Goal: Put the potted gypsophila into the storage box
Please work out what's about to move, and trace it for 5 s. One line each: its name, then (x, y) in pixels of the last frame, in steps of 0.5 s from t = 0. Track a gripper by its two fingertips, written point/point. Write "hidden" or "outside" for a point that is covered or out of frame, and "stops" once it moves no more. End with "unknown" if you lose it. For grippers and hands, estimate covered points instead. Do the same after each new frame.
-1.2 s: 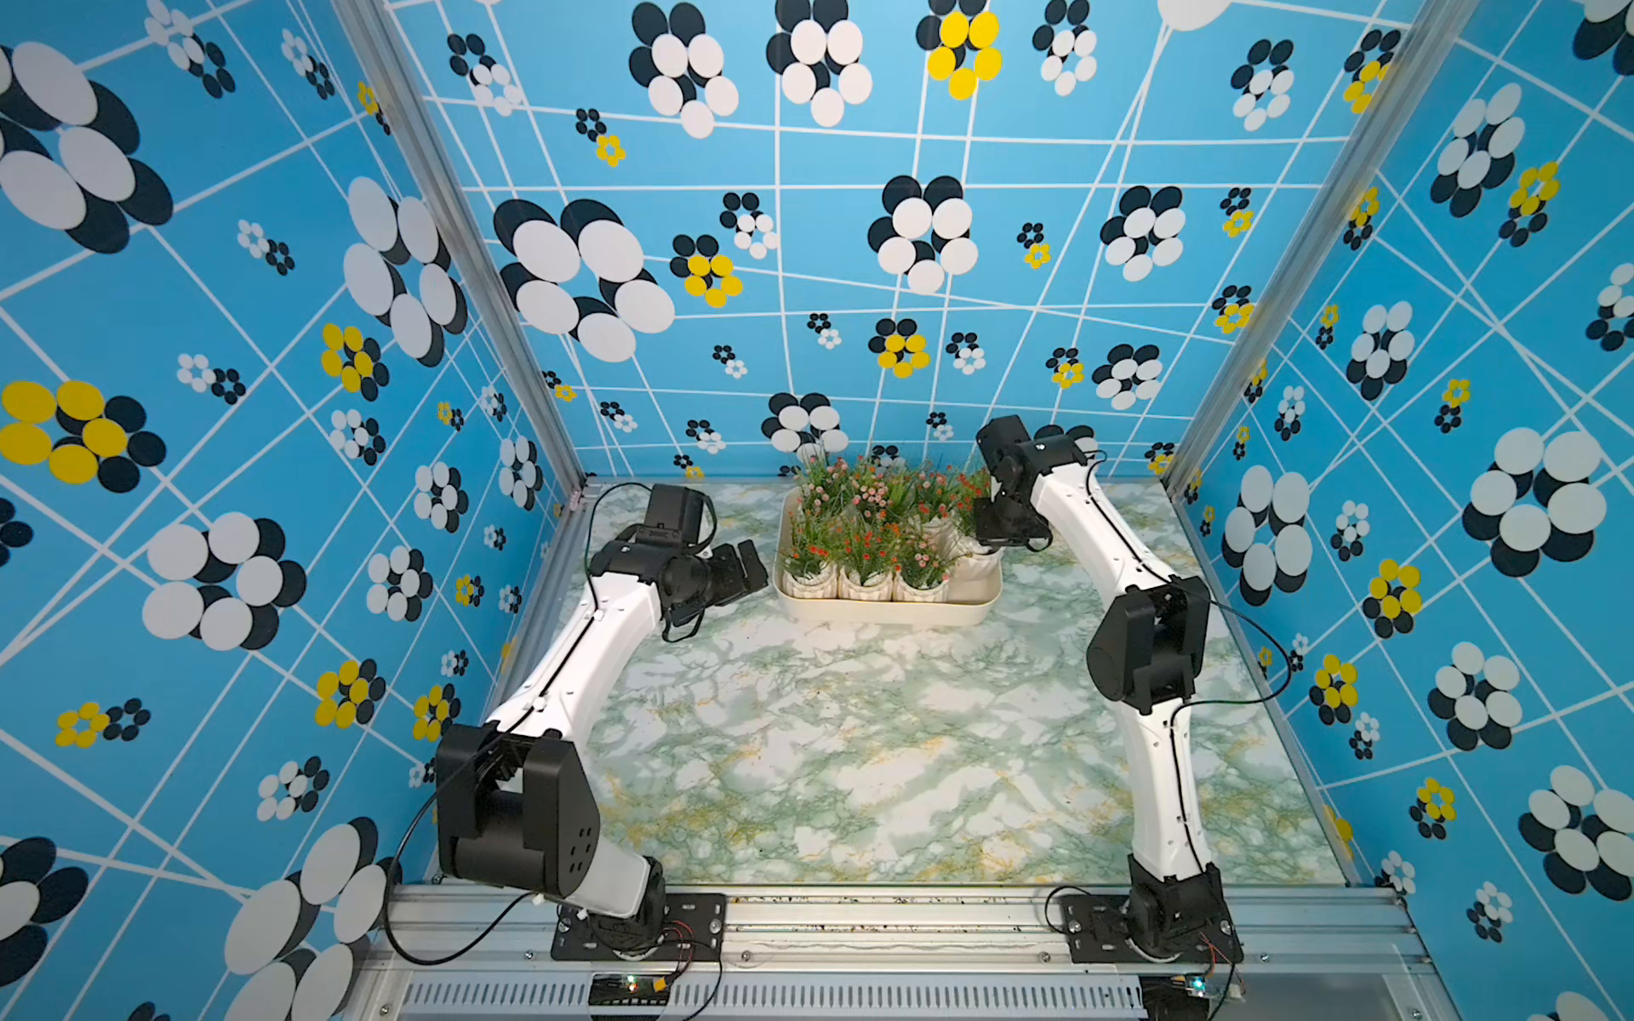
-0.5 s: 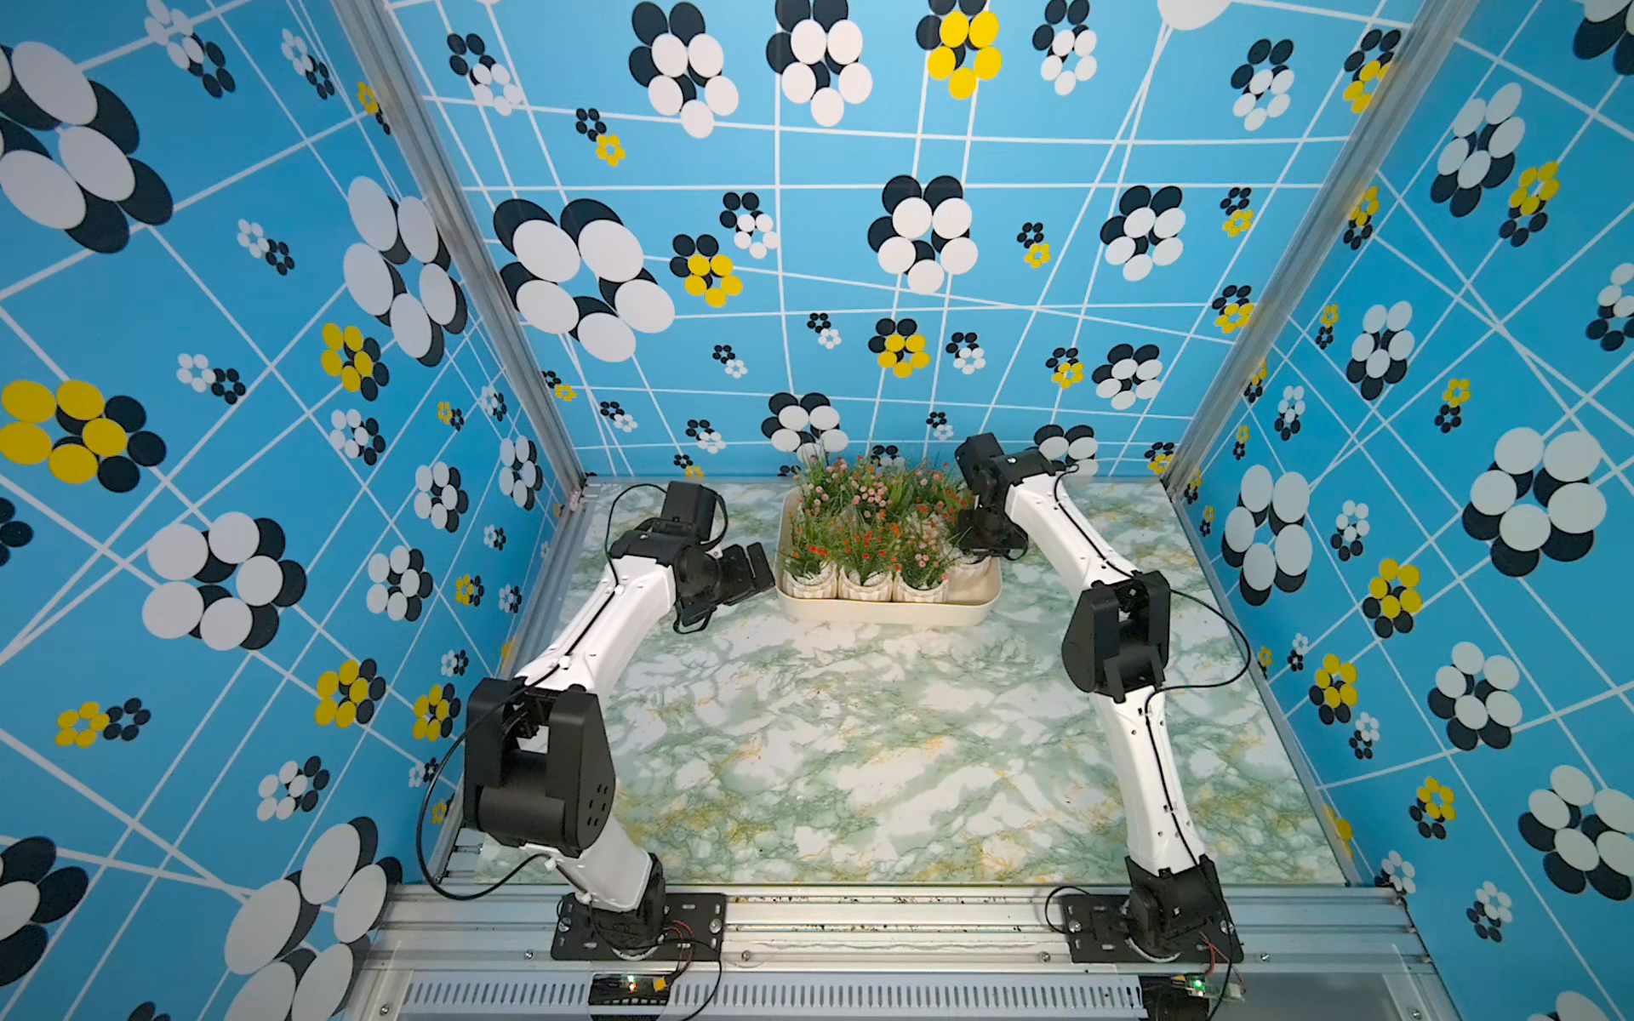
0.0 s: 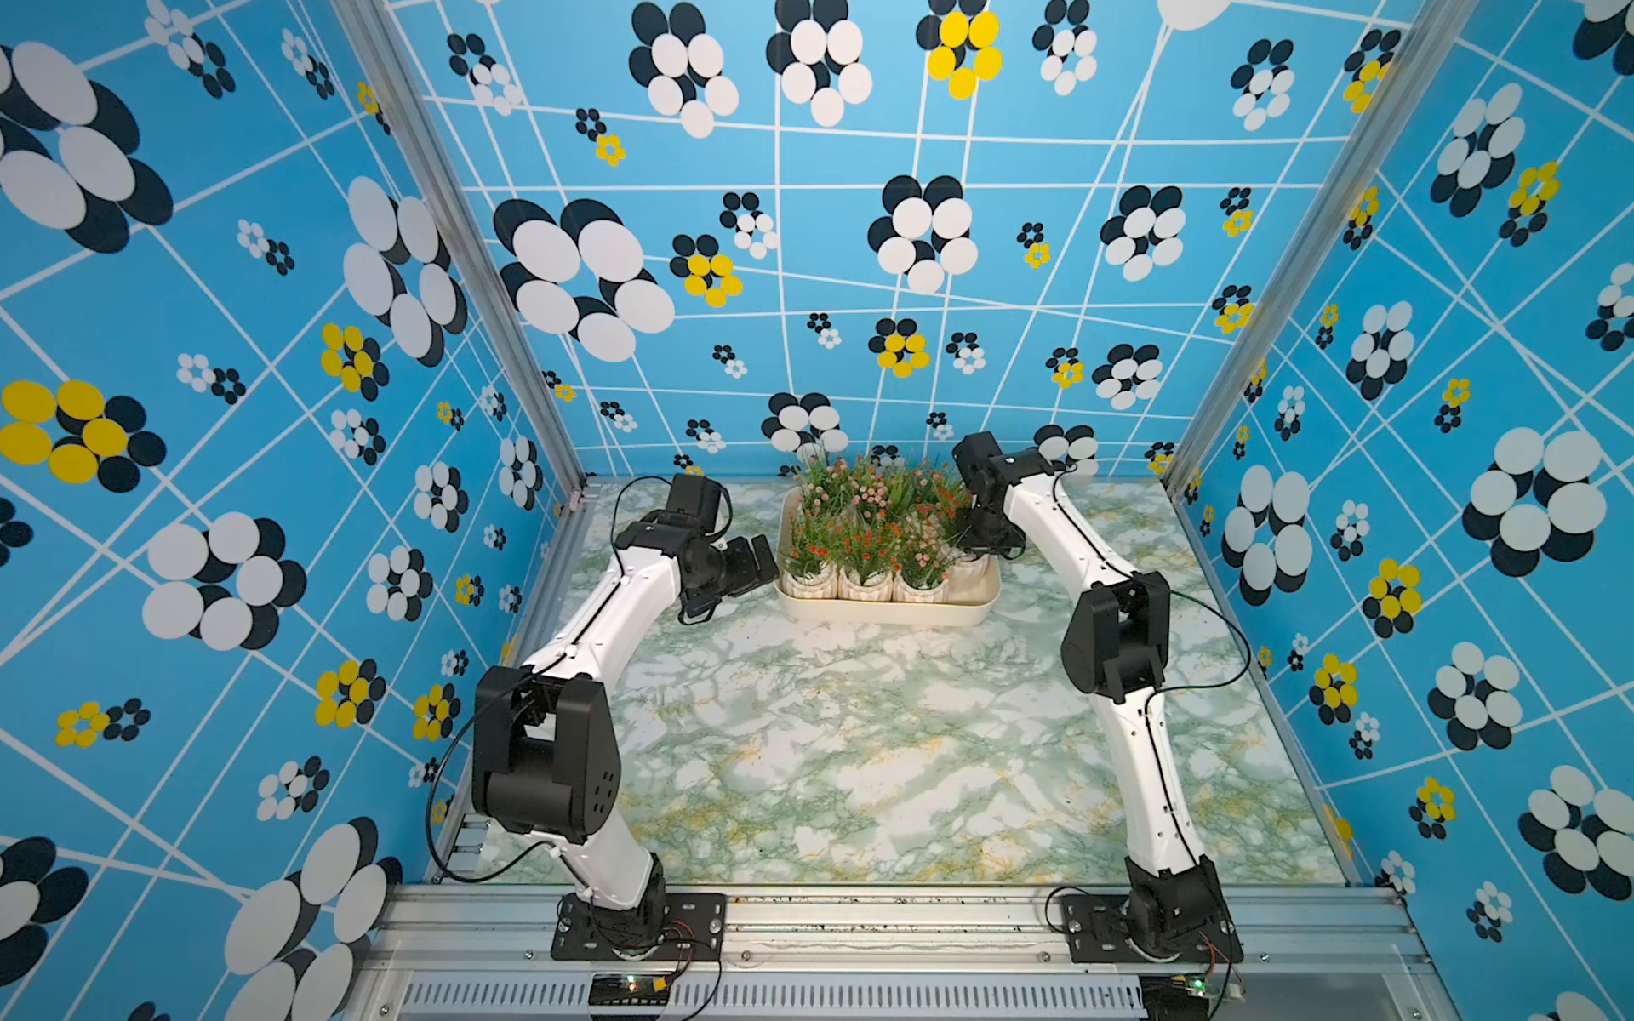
robot's left gripper: (722, 592)/(776, 568) (713, 582)/(769, 558) (696, 567)/(754, 543) (662, 581)/(720, 556) (644, 608)/(706, 597) (638, 594)/(700, 586) (636, 594)/(698, 588) (635, 610)/(696, 605) (647, 615)/(706, 614) stops
robot's right gripper: (978, 550)/(990, 550) (979, 532)/(1005, 533) (1014, 515)/(1081, 521) (1055, 573)/(1125, 587) (1069, 588)/(1139, 603) (1064, 618)/(1132, 626) stops

